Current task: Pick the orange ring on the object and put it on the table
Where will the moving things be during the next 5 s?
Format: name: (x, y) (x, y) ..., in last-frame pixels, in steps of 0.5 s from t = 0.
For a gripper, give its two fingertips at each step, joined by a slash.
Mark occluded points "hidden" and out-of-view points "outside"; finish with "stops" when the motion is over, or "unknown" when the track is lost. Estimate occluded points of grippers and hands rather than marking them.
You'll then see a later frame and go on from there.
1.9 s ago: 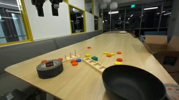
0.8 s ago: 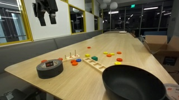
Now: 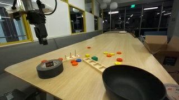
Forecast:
gripper: (46, 45)/(42, 44) (49, 52)/(45, 49) (54, 57)/(51, 54) (58, 58)/(55, 54) (60, 58)/(57, 54) (61, 58)/(57, 55) (61, 59)/(57, 56) (61, 60)/(57, 57) (61, 60)/(57, 57) (61, 60)/(58, 57) (61, 60)/(58, 58)

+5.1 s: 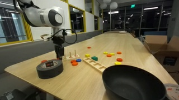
orange ring: (60, 59) (60, 58) (60, 58) (60, 58) (60, 56) (64, 55) (67, 54) (69, 53) (75, 55) (79, 58) (78, 60)
wooden peg board: (66, 58) (66, 58) (66, 57) (66, 57) (67, 57) (70, 57) (72, 57) stops
light orange ring: (55, 60) (55, 60) (55, 59) (55, 59) (55, 59) (59, 59) (62, 59) stops
gripper: (61, 60)/(58, 58) (61, 59)/(59, 58) (61, 59)/(59, 58) (61, 59)/(59, 57) (61, 57)/(59, 56) (65, 56)/(63, 55) (68, 55)/(66, 54) (70, 54)/(68, 53) (77, 56)/(75, 55) (80, 60)/(79, 59) (79, 62)/(78, 60)

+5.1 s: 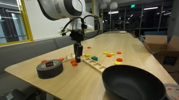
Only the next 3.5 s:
orange ring: (78, 60) (74, 66) (74, 68) (75, 70) stops
gripper: (79, 62)/(77, 60) (75, 68)/(73, 65) (75, 70)/(73, 67) (76, 70)/(72, 65) (77, 63)/(71, 58) (76, 37)/(67, 36) (73, 14)/(59, 15) (72, 3)/(55, 5)

